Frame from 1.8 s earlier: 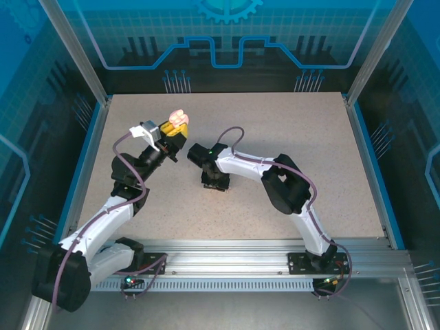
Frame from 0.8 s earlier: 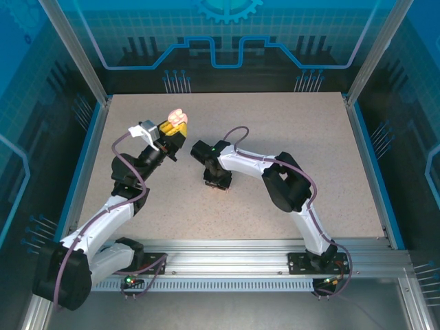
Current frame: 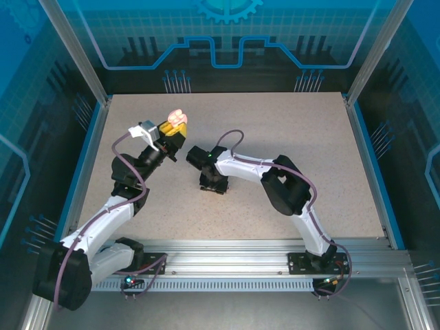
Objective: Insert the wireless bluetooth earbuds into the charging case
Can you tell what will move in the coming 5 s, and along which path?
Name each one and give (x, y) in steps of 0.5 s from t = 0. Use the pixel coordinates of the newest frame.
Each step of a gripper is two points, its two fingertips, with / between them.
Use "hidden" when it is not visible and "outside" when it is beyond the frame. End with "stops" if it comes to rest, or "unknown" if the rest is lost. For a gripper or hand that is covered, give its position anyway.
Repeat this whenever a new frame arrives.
pink charging case: (177, 118) (177, 119) (176, 119) (175, 118) (175, 118) (175, 118) (175, 118) (175, 119) (185, 125) (196, 130) (205, 135)
robot's left gripper: (179, 121)/(183, 123) (179, 122)/(183, 124) (179, 121)/(183, 124) (177, 121)/(181, 123) (177, 121)/(181, 123) (177, 120)/(180, 123) (176, 121)/(180, 123) (177, 121)/(180, 123) (179, 123)/(182, 126) (193, 130)/(196, 134) (208, 138)/(212, 142)
robot's right gripper: (209, 190)/(218, 192) (215, 192)/(223, 194) (209, 184)/(218, 185) (209, 185)/(219, 185) (211, 187)/(220, 187) (211, 187)/(218, 187) (213, 187)/(216, 187) (218, 185)/(221, 185) (228, 155)/(231, 155) (234, 124)/(237, 125) (226, 117)/(229, 116)

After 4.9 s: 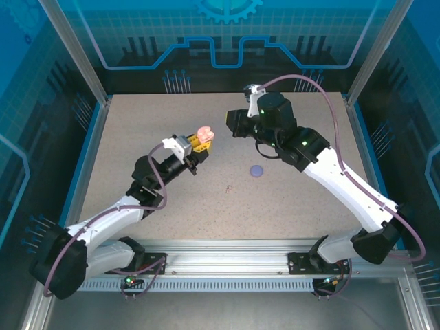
robot's right gripper: (228, 115)/(232, 115) (214, 127)/(217, 126) (210, 130)/(213, 128) (210, 134)/(213, 133) (210, 134)/(212, 133) (211, 131)/(213, 131) (211, 133)/(213, 132) (210, 135)/(211, 134) (212, 134)/(224, 129) (239, 135)/(254, 136) (233, 178)/(245, 180)

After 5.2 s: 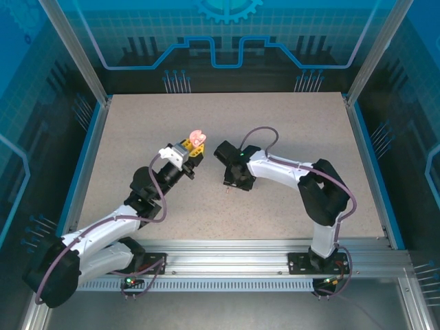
pink earbud: (228, 188) (228, 188) (228, 188) (228, 189) (228, 189) hidden hidden hidden hidden hidden (206, 142)
robot's right gripper: (231, 182)/(242, 185) (226, 182)/(236, 186) (226, 186)/(234, 189) (227, 187)/(233, 189) (228, 187)/(232, 188) (229, 183)/(233, 183) (232, 144)/(236, 144) (227, 124)/(231, 123) (213, 132)/(217, 130) (208, 133)/(212, 131) (206, 132)/(210, 131)

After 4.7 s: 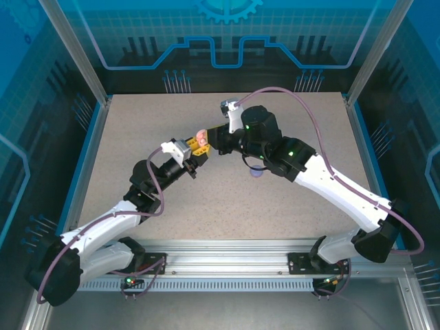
pink charging case: (204, 138) (204, 138) (205, 139) (205, 138) (209, 141) (223, 148) (225, 148) (227, 151) (226, 157) (225, 167) hidden
pink earbud: (206, 136) hidden hidden (208, 137) (212, 140) (226, 148) (228, 147) hidden hidden hidden hidden
pink earbud: hidden (206, 142) (205, 142) (204, 142) (208, 144) (222, 152) (223, 151) hidden hidden hidden hidden
robot's left gripper: (205, 140)/(209, 144) (205, 140)/(209, 144) (206, 141)/(209, 145) (206, 141)/(210, 145) (209, 143)/(213, 147) (223, 151)/(226, 155) (225, 150)/(228, 154) (227, 151)/(230, 155) (224, 155)/(228, 159) (224, 173)/(227, 175) (227, 181)/(230, 182)
robot's right gripper: (208, 132)/(211, 130) (207, 132)/(211, 130) (207, 135)/(211, 133) (214, 127)/(229, 123) (227, 117)/(242, 115) (214, 111)/(229, 109) (214, 127)/(226, 124) (228, 139)/(239, 137) (256, 137)/(273, 139) (257, 154)/(273, 156) (256, 152)/(272, 154)

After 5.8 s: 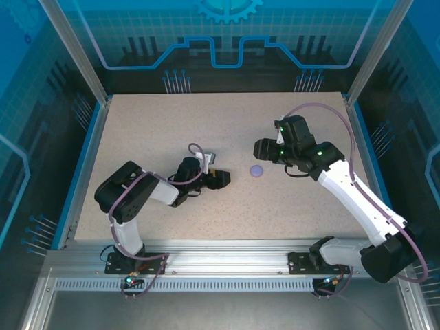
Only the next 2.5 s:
robot's left gripper: (218, 173)/(230, 175) (189, 146)/(208, 150) (150, 149)/(175, 152) (144, 159)/(168, 161) (145, 154)/(168, 155) (143, 153)/(166, 153)
robot's right gripper: (258, 149)/(274, 151) (277, 139)/(303, 143) (300, 152)/(326, 154) (293, 157)/(318, 157) (286, 154)/(310, 152) (285, 154)/(308, 151)

